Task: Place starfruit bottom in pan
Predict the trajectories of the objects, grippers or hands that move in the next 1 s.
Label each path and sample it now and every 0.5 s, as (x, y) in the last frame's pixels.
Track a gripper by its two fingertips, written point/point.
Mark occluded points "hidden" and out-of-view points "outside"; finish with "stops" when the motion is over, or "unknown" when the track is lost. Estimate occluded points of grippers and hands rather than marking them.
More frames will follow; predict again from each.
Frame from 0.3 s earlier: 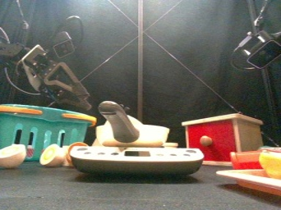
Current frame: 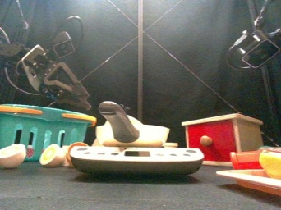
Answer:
green starfruit piece: hidden (176, 98) (149, 108)
right gripper: outside (164, 92)/(178, 99) (138, 104)/(153, 109)

